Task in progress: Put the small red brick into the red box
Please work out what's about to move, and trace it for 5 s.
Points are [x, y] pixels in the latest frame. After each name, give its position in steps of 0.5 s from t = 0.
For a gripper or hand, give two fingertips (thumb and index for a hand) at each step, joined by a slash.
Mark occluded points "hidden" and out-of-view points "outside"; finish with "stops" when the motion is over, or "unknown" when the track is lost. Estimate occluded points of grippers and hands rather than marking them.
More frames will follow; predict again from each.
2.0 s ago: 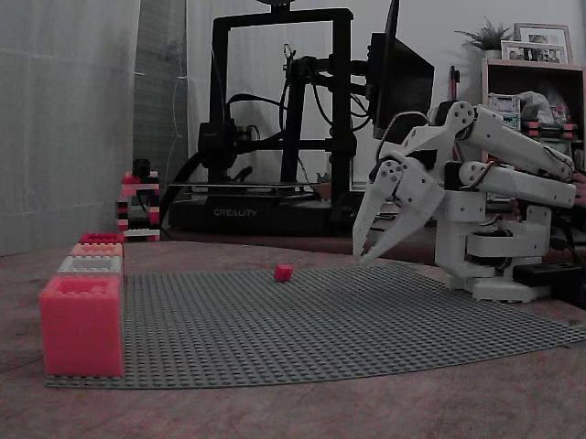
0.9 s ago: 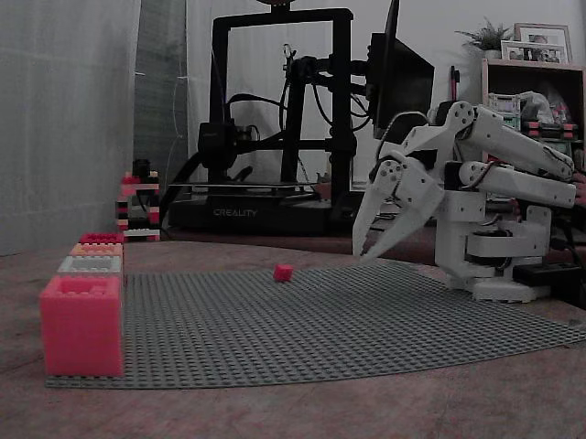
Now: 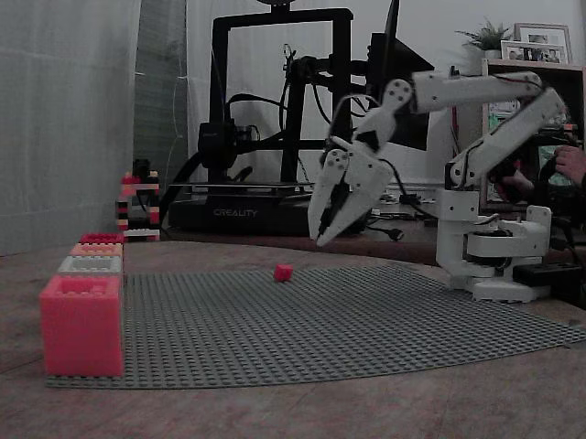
human hand on the left: [504, 179]/[498, 187] [495, 185]/[491, 191] [493, 190]/[486, 195] stops
human hand on the right: [559, 166]/[556, 150] [547, 154]/[547, 139] [540, 150]/[540, 137] stops
gripper: [315, 241]/[315, 241] [300, 247]/[290, 245] [295, 267]/[273, 263] [286, 267]/[264, 264] [293, 269]/[271, 267] [298, 268]/[277, 266] [294, 266]/[273, 264] [293, 270]/[275, 268] [291, 270]/[288, 270] [300, 275]/[276, 274] [295, 274]/[273, 272]

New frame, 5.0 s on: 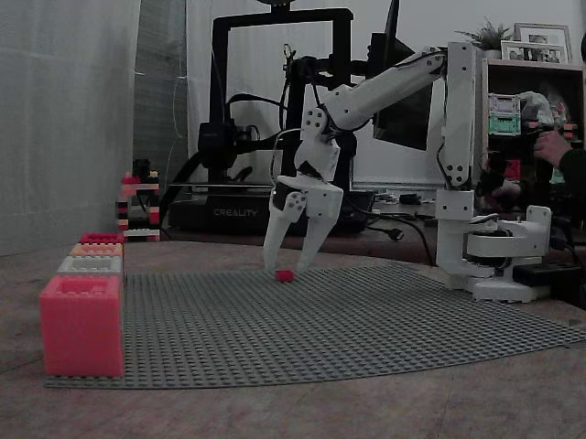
small red brick: [285, 275] [285, 275] [287, 275] [271, 265] [185, 225] [122, 219] [106, 213] hidden hidden hidden hidden
human hand on the left: [493, 194]/[487, 198] [493, 197]/[487, 200] [492, 197]/[487, 200] [484, 187]/[481, 194] [474, 176]/[472, 184] outside outside outside [505, 178]/[499, 183] [528, 184]/[526, 187] outside
human hand on the right: [537, 148]/[537, 136] [535, 148]/[536, 136] [535, 148]/[536, 136] [533, 148]/[534, 136] [526, 147]/[526, 135] [516, 146]/[517, 135] [514, 146]/[515, 135] [521, 148]/[521, 136] [556, 153]/[555, 140] [575, 177]/[570, 166] [581, 189]/[578, 177]
gripper: [295, 274]/[273, 272] [289, 275]/[270, 272] [293, 280]/[279, 278] [285, 272]/[276, 271] [183, 225]/[176, 219] [116, 220]/[111, 213] [106, 222]/[101, 214] [109, 226]/[99, 213] [183, 191]/[183, 191] [349, 242]/[349, 242] [360, 260]/[360, 260]

